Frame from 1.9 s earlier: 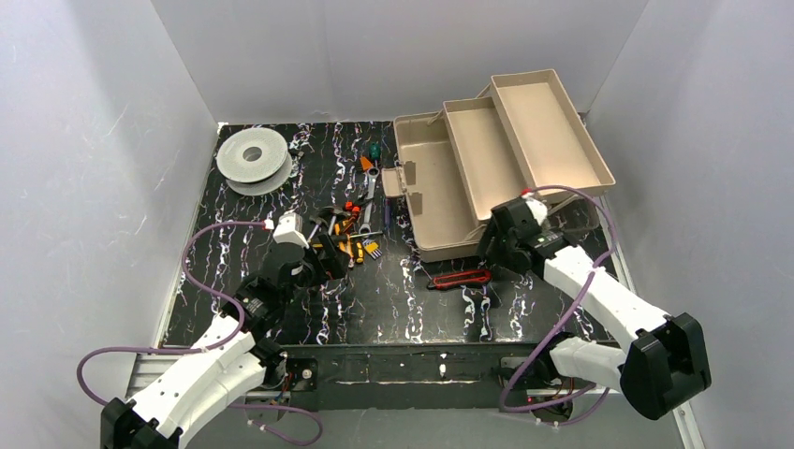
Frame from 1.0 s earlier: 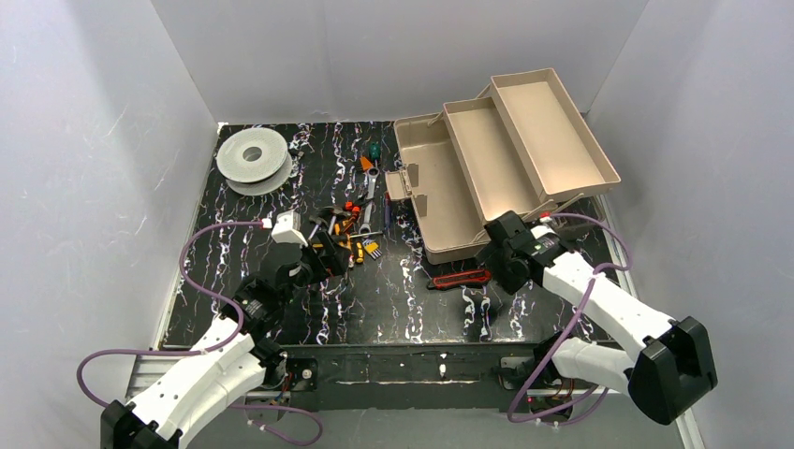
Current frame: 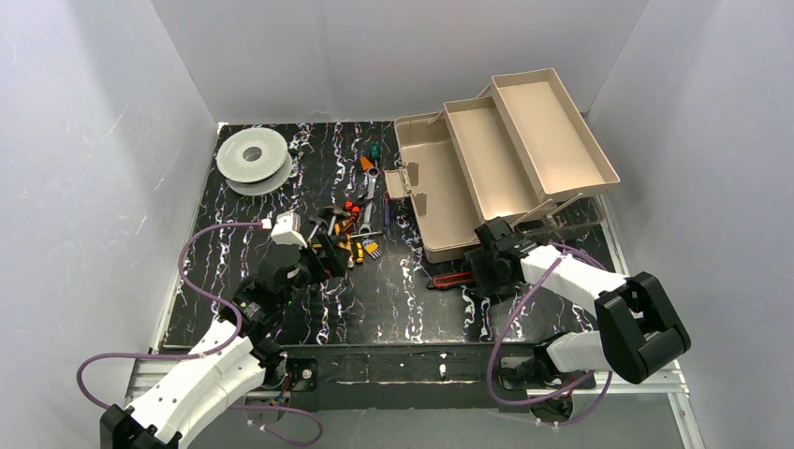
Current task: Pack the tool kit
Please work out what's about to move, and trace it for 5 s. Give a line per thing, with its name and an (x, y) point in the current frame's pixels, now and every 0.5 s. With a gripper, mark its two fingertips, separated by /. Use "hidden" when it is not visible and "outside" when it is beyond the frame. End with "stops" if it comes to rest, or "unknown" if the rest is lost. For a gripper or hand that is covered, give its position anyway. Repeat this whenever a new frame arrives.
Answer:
red and black utility knife: (459, 279) (458, 275) (458, 273) (458, 273) (458, 273) (458, 273) (459, 278) (464, 272) (474, 230) (489, 174) (492, 152)
right gripper: (473, 264)/(484, 294) (480, 264)/(490, 288) (488, 270)/(497, 298) (487, 262)/(497, 289) (484, 257)/(493, 281) (484, 261)/(490, 284) (483, 267)/(488, 284) (484, 258)/(491, 271) (485, 214)/(495, 225) (489, 159)/(500, 166) (487, 137)/(499, 139)

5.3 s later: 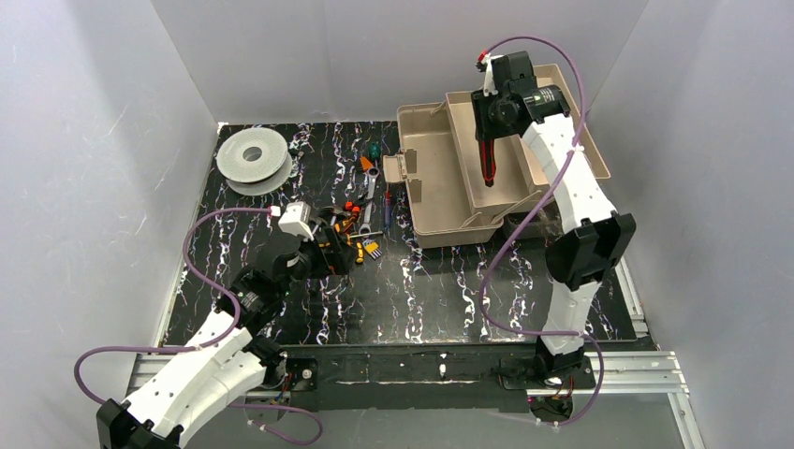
large yellow and black screwdriver: (351, 237) (351, 237) (351, 237) (351, 237) (353, 237) (363, 236) (373, 235) (383, 234) (433, 209) (510, 170) (554, 147)
left gripper: (351, 263)/(334, 231) (342, 262)/(327, 231) (339, 257)/(327, 228) (328, 254)/(323, 232) (320, 250)/(319, 232) (336, 240)/(326, 218) (353, 230)/(334, 205) (369, 220)/(341, 191) (371, 219)/(340, 188) (364, 223)/(333, 192) (363, 223)/(334, 192)
right gripper: (480, 138)/(493, 139) (481, 143)/(506, 142) (432, 195)/(455, 196) (392, 219)/(410, 239) (400, 221)/(416, 244) (396, 226)/(410, 247) (392, 232)/(405, 250) (387, 237)/(399, 253) (432, 214)/(442, 223) (507, 171)/(516, 173) (550, 146)/(559, 148)

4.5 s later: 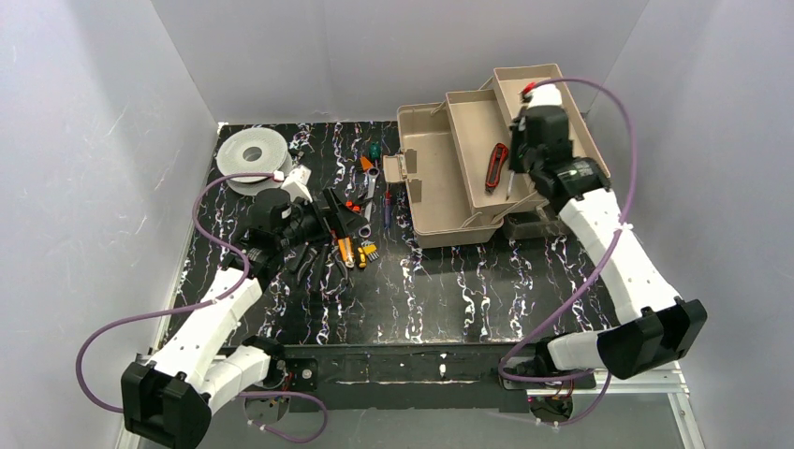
large yellow and black screwdriver: (514, 167) (557, 146) (555, 143) (566, 146) hidden (566, 146) stops
left gripper: (363, 223)/(333, 192) (363, 223)/(334, 192) (363, 224)/(334, 193) (362, 227)/(333, 196) (358, 232)/(332, 199) (351, 236)/(327, 204) (334, 244)/(321, 216) (331, 255)/(320, 241) (331, 260)/(316, 253) stops
right gripper: (511, 169)/(520, 170) (552, 145)/(562, 147) (541, 136)/(556, 139) (522, 132)/(547, 140) (470, 164)/(493, 183) (414, 226)/(437, 240) (412, 231)/(428, 253) stops

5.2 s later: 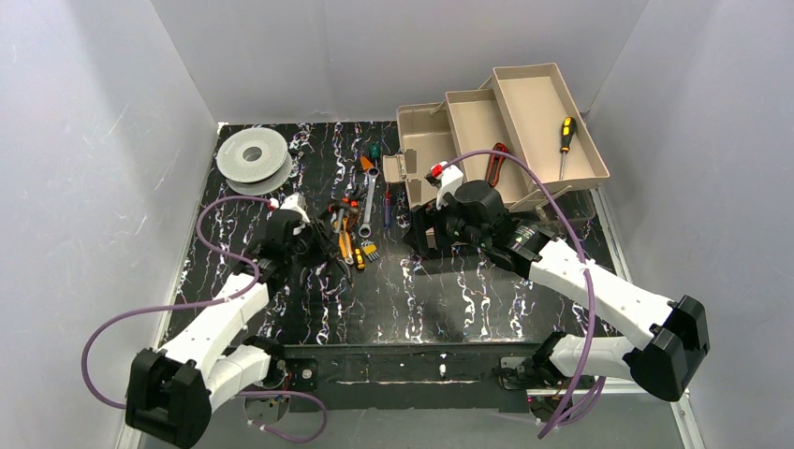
black-handled claw hammer: (331, 238) (358, 238) (356, 234) (372, 232) (410, 218) (436, 195) stops
left gripper: (331, 251)/(324, 243) (352, 255)/(343, 247) (355, 258)/(346, 249) (360, 261)/(346, 249) (365, 258)/(339, 239) (366, 258)/(336, 237) (366, 258)/(335, 236) (364, 257)/(334, 232) (353, 257)/(333, 229) (342, 255)/(329, 228) (328, 252)/(319, 228)
right gripper: (407, 236)/(427, 257) (389, 223)/(408, 238) (372, 212)/(391, 227) (378, 212)/(387, 218) (409, 192)/(418, 198) (429, 174)/(439, 176) (429, 169)/(441, 169) (434, 162)/(454, 163) (462, 191)/(480, 196) (459, 230)/(479, 239) (415, 239)/(434, 247)

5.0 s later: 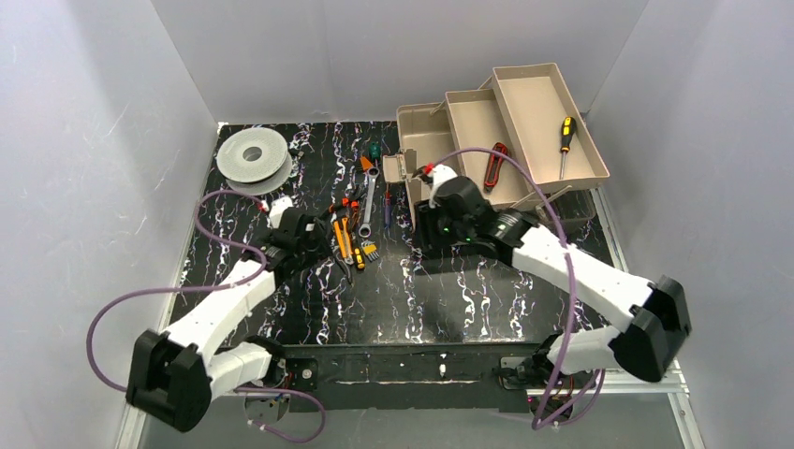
left gripper: (329, 252)/(321, 228) (305, 260)/(277, 232) (303, 264)/(272, 235) (303, 264)/(271, 237) (303, 264)/(271, 237) (305, 264)/(273, 236) (311, 263)/(282, 233) (319, 261)/(290, 230) (322, 260)/(296, 227) stops
right gripper: (418, 239)/(437, 247) (356, 232)/(376, 241) (350, 239)/(370, 245) (351, 247)/(367, 249) (355, 253)/(365, 253) (364, 255)/(374, 254) (388, 231)/(398, 232) (466, 186)/(476, 187) (533, 132)/(543, 136) (496, 142)/(514, 150) (449, 162)/(476, 173)

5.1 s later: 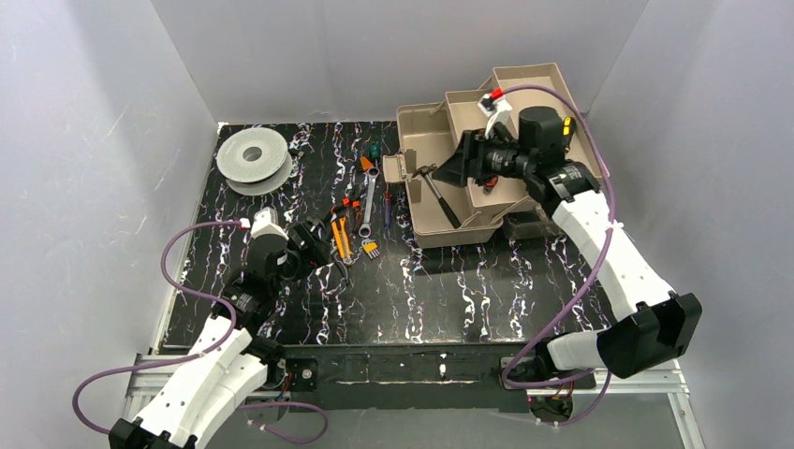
black-handled steel tool: (306, 243) (306, 243) (306, 243) (306, 243) (311, 245) (335, 254) (350, 248) (365, 241) (382, 242) (394, 239) (428, 201)
left gripper: (328, 259)/(301, 226) (326, 261)/(300, 228) (318, 261)/(307, 237) (301, 258)/(310, 241) (297, 256)/(311, 245) (310, 252)/(314, 243) (335, 254)/(335, 245) (361, 257)/(358, 246) (381, 263)/(376, 252) (386, 266)/(381, 252) (386, 257)/(360, 242)
right gripper: (434, 175)/(462, 185) (401, 202)/(429, 205) (393, 220)/(416, 225) (390, 239)/(413, 246) (396, 242)/(420, 252) (399, 249)/(423, 258) (392, 237)/(416, 248) (384, 224)/(408, 237) (381, 222)/(406, 232) (397, 217)/(407, 222) (428, 186)/(438, 191)

